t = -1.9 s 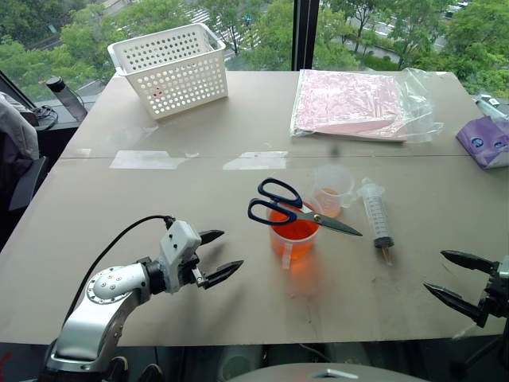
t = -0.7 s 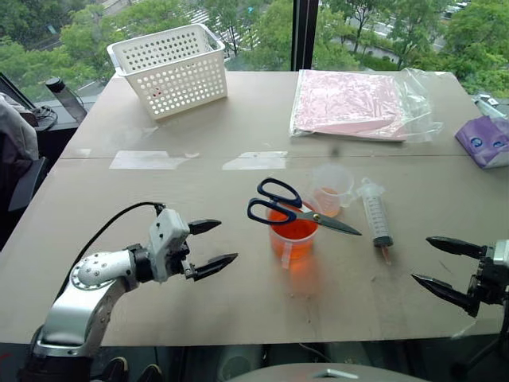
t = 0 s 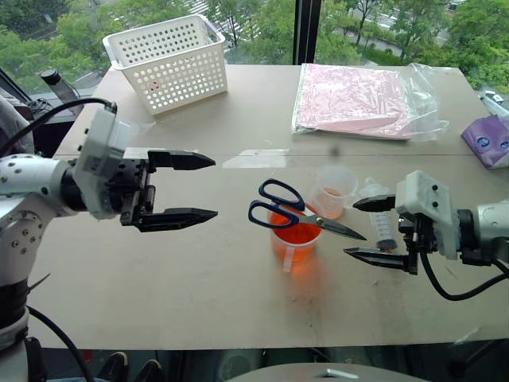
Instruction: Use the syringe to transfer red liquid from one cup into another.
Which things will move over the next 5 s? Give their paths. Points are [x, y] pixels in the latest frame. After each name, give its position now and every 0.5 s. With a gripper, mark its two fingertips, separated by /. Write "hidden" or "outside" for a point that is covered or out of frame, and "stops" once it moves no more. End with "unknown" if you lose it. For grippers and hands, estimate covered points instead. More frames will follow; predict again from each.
blue-handled scissors: [294, 209] [294, 209] [294, 209] [292, 208] [292, 208] [293, 208] [285, 204] [368, 154] [413, 173] [425, 189] [425, 189]
left gripper: [216, 163]/[218, 213] [214, 166]/[217, 214] [213, 169]/[216, 216] [209, 168]/[212, 215] [208, 168]/[212, 214] [209, 167]/[214, 213] [210, 165]/[215, 211] [221, 140]/[227, 191] [233, 116]/[241, 165] [241, 114]/[248, 161] [242, 120]/[249, 166]
right gripper: [352, 205]/[343, 250] [336, 208]/[324, 244] [332, 216]/[320, 236] [327, 223]/[322, 230] [325, 224]/[321, 230] [324, 232]/[316, 241] [316, 239]/[311, 245] [381, 191]/[377, 192] [455, 189]/[431, 193] [411, 175]/[399, 178] [374, 184]/[370, 188]

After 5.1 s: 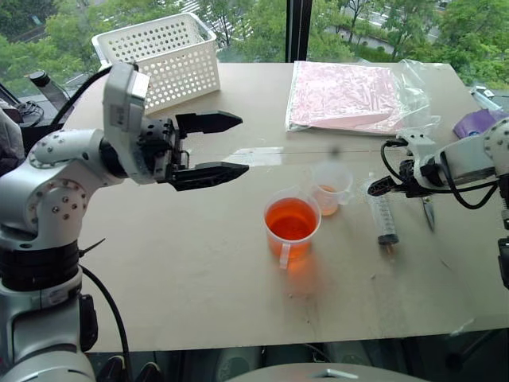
large clear plastic syringe: [381, 213] [375, 214] [377, 207] [374, 128] [325, 136] [308, 154] [303, 162] [302, 162] [302, 162] stops
left gripper: [243, 120]/[250, 167] [242, 120]/[249, 166] [241, 119]/[249, 166] [236, 72]/[245, 113] [258, 35]/[260, 72] [290, 79]/[285, 106] [304, 89]/[300, 115] [303, 102]/[299, 123] [304, 104]/[301, 123] [308, 115]/[305, 122] [311, 115]/[308, 121]
right gripper: [371, 188]/[367, 193] [354, 189]/[349, 197] [362, 183]/[357, 190] [370, 100]/[358, 107] [334, 101]/[304, 126] [315, 125]/[288, 149] [309, 133]/[282, 156] [309, 134]/[282, 156] [309, 136]/[282, 158] [306, 140]/[280, 162] [308, 142]/[281, 161]

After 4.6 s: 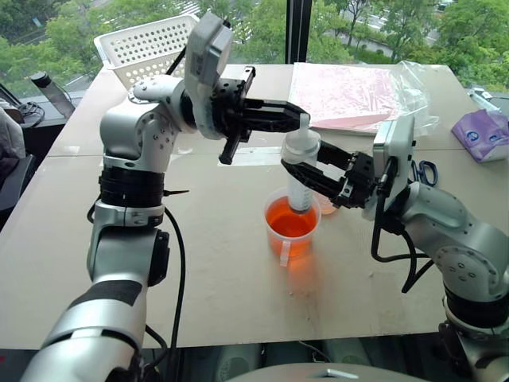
large clear plastic syringe: [301, 166] [302, 166] [302, 166] [301, 166] [301, 166] [300, 170] [315, 140] [339, 101] [353, 117] [351, 122] [346, 125]
left gripper: [309, 115]/[306, 122] [312, 115]/[308, 121] [313, 114]/[310, 120] [313, 113]/[310, 119] [313, 111]/[310, 119] [306, 107]/[301, 125] [298, 66]/[296, 90] [302, 22]/[305, 43] [338, 40]/[345, 61] [355, 34]/[362, 51] [358, 55]/[357, 69]
right gripper: [307, 140]/[281, 161] [308, 142]/[282, 162] [308, 144]/[282, 163] [308, 146]/[282, 164] [308, 147]/[282, 166] [307, 151]/[281, 169] [323, 120]/[295, 137] [350, 80]/[320, 95] [364, 97]/[337, 111] [361, 103]/[334, 116] [355, 107]/[328, 120]

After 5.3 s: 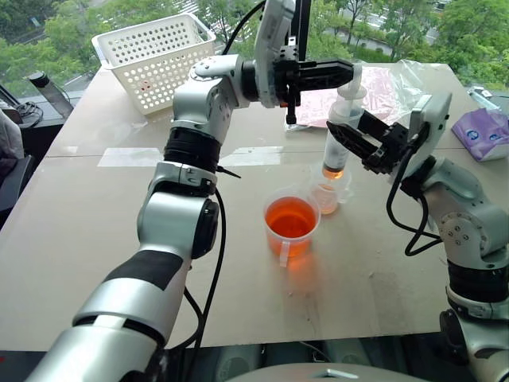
large clear plastic syringe: [344, 126] [345, 127] [343, 130] [346, 129] [349, 114] [348, 93] [342, 92] [315, 64] [262, 74] [247, 138] [240, 189]
left gripper: [356, 68]/[354, 75] [359, 68]/[356, 76] [355, 76]/[352, 84] [355, 77]/[357, 95] [330, 68]/[332, 91] [340, 89]/[344, 113] [347, 101]/[353, 121] [326, 73]/[336, 87] [265, 86]/[280, 99] [235, 149]/[255, 166] [208, 221]/[231, 244]
right gripper: [353, 108]/[326, 122] [355, 108]/[328, 122] [353, 106]/[326, 120] [357, 103]/[331, 117] [363, 87]/[335, 100] [364, 67]/[333, 80] [358, 63]/[322, 81] [374, 79]/[342, 102] [399, 132]/[370, 153] [399, 179]/[374, 202] [402, 224]/[382, 250]

